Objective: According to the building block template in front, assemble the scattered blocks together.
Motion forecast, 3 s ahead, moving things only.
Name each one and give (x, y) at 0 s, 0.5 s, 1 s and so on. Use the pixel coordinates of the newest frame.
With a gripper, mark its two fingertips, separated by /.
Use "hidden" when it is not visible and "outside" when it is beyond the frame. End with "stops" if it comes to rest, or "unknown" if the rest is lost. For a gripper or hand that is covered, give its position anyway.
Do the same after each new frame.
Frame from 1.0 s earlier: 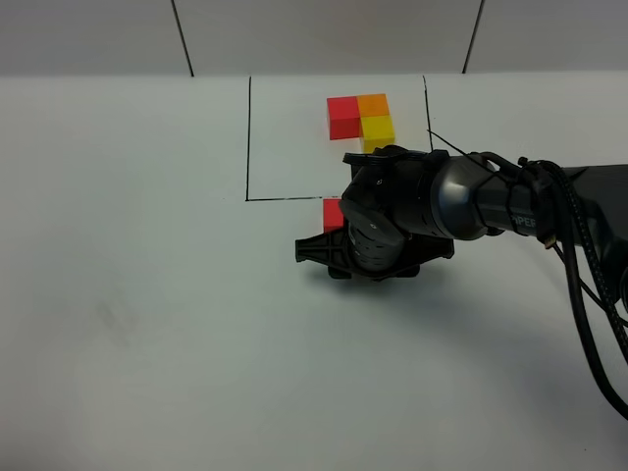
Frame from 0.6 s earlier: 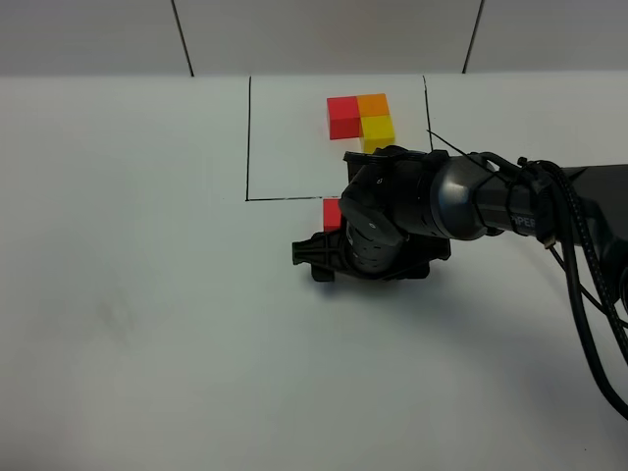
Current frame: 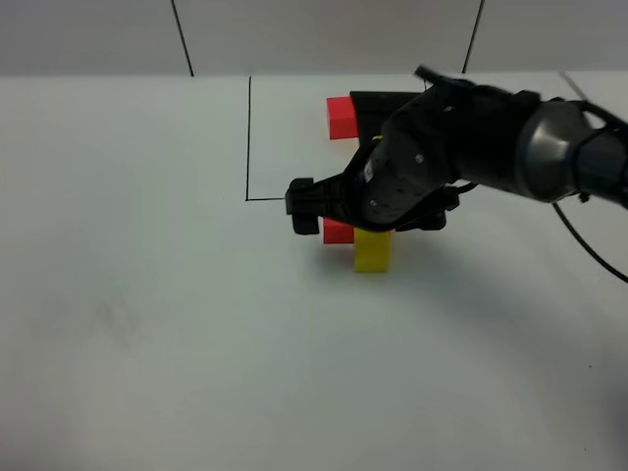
black robot gripper: (310, 230)/(430, 226) (508, 203)/(620, 216) (601, 259)/(626, 280) outside outside outside outside

